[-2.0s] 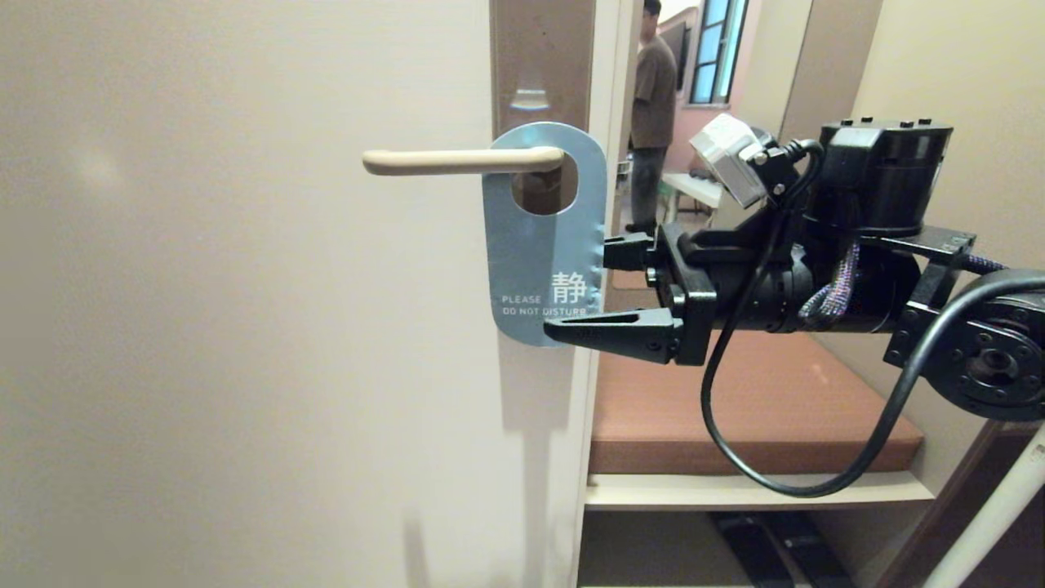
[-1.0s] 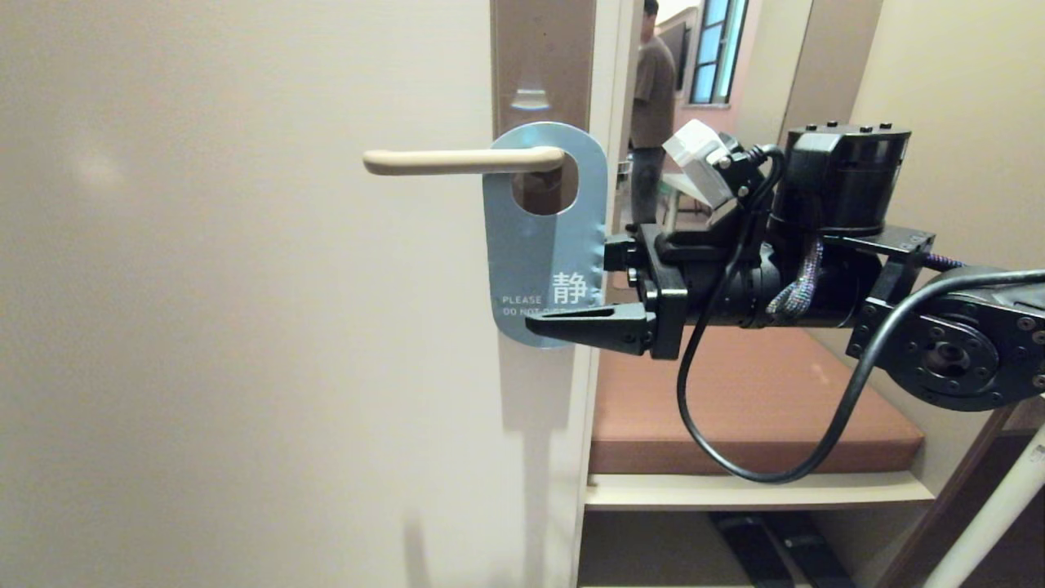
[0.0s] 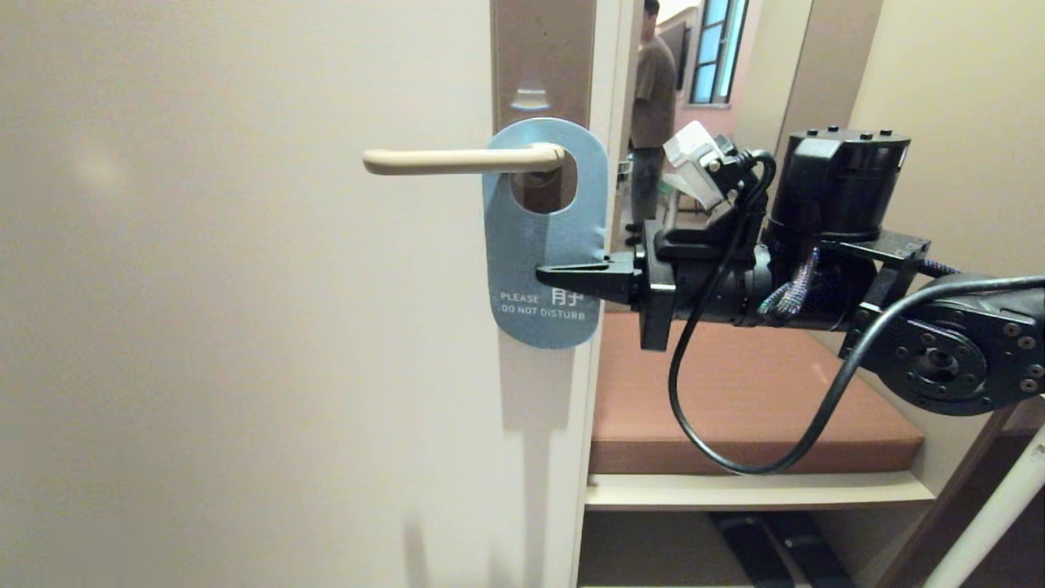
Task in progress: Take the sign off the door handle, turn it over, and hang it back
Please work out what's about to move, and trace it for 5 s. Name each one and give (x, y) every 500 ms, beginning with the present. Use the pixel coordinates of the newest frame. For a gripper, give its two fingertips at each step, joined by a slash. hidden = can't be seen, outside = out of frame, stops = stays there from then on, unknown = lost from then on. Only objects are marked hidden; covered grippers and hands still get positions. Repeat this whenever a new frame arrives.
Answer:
blue do-not-disturb sign: (545, 232) (532, 231) (519, 230) (516, 229) (512, 227) (503, 233) (491, 246) (476, 241) (461, 239) (445, 241) (429, 229)
robot's right gripper: (538, 263)/(539, 262) (525, 258)/(526, 257) (511, 256)/(512, 255) (503, 255)/(505, 255) (496, 250)/(498, 250) (479, 252)/(482, 252) (469, 274)/(472, 273) (461, 278)/(464, 277) (443, 267)/(446, 265) (437, 263)/(440, 262) (423, 249)/(426, 248)

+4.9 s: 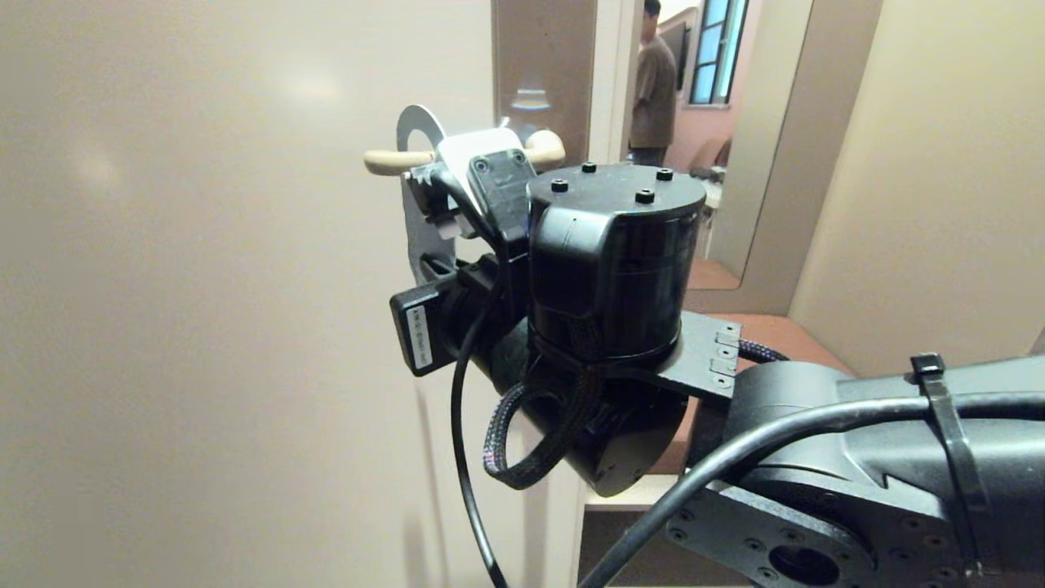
blue do-not-disturb sign: (431, 229) (419, 232) (403, 224) (395, 226) (391, 235) (387, 244) (367, 263) (357, 303) (369, 331) (383, 359) (416, 376)
robot's right gripper: (425, 249)/(427, 248) (418, 251)/(421, 250) (401, 239)/(404, 238) (385, 246)/(388, 246) (380, 254)/(383, 253) (385, 270)/(388, 270) (366, 295)/(369, 293) (357, 337)/(360, 335) (376, 360)/(379, 358) (383, 388)/(385, 385) (418, 412)/(420, 409)

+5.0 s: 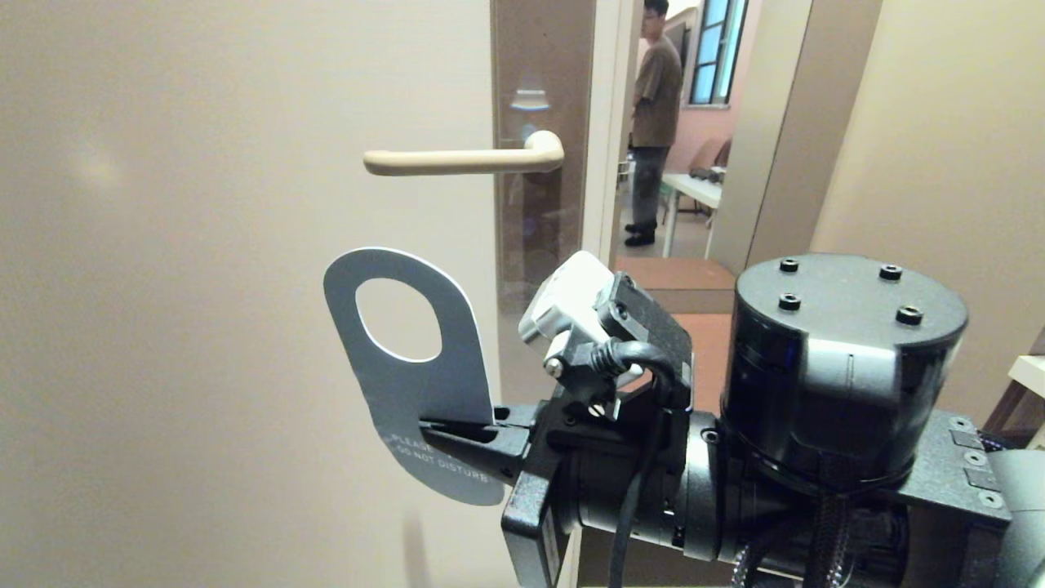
blue do-not-disturb sign: (416, 376) (468, 399) (552, 415) (666, 390) (790, 359) (922, 370) (1032, 464) (1043, 519) (1043, 563) (1043, 586) (1043, 586)
robot's right gripper: (418, 412)/(420, 409) (465, 437)/(467, 434) (541, 454)/(543, 451) (647, 419)/(648, 416) (762, 383)/(764, 382) (885, 389)/(887, 388) (1004, 474)/(1007, 474) outside outside outside outside

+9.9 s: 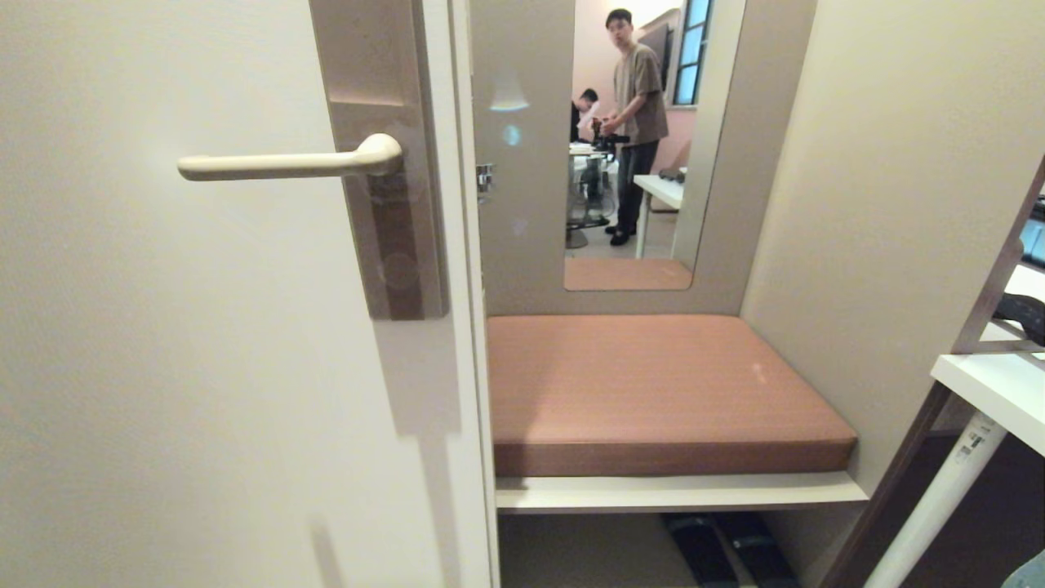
blue do-not-disturb sign: (1043, 586) (1043, 586) (1043, 586) (1043, 586) (1043, 586) (1043, 581) (1043, 477) (1024, 413) (982, 375) (939, 340) (898, 309)
robot's left gripper: outside outside (48, 521)/(50, 522) (206, 455)/(207, 457) (293, 447)/(294, 449) (343, 432)/(344, 434) (389, 449)/(390, 451) (465, 427)/(466, 429) (541, 406)/(543, 408) (552, 380)/(593, 421) (554, 360)/(631, 435)
robot's right gripper: outside outside outside outside outside outside outside (1024, 466)/(1023, 463) (939, 381)/(938, 377) (881, 374)/(879, 370) (849, 396)/(847, 392)

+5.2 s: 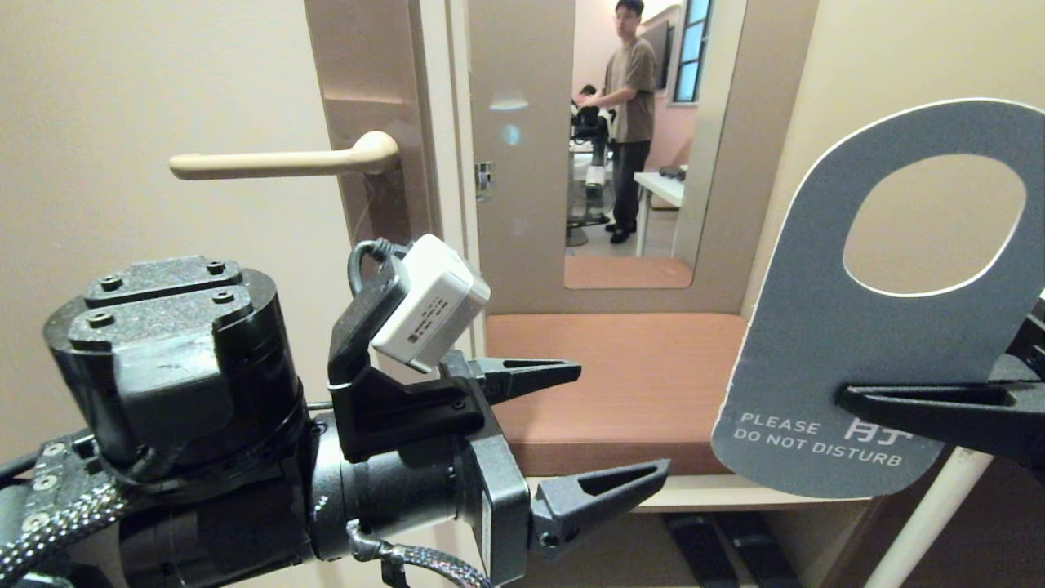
blue do-not-disturb sign: (882, 297) (837, 259) (783, 272) (744, 290) (718, 311) (707, 323) (707, 330) (705, 328) (674, 324) (657, 333) (624, 335)
robot's left gripper: (571, 366)/(656, 457) (584, 359)/(682, 462) (603, 363)/(712, 477) (620, 369)/(736, 493) (625, 367)/(742, 490) (630, 373)/(747, 500) (673, 413)/(704, 446) (686, 426)/(690, 431) (684, 427)/(688, 431) (678, 435)/(682, 440) (656, 443)/(660, 447)
robot's right gripper: (834, 378)/(832, 374) (773, 343)/(771, 340) (723, 356)/(722, 352) (688, 380)/(686, 376) (663, 403)/(661, 398) (657, 408)/(655, 403) (656, 410)/(655, 406) (655, 413)/(653, 409) (669, 472)/(639, 379) (688, 508)/(644, 355) (736, 530)/(686, 359)

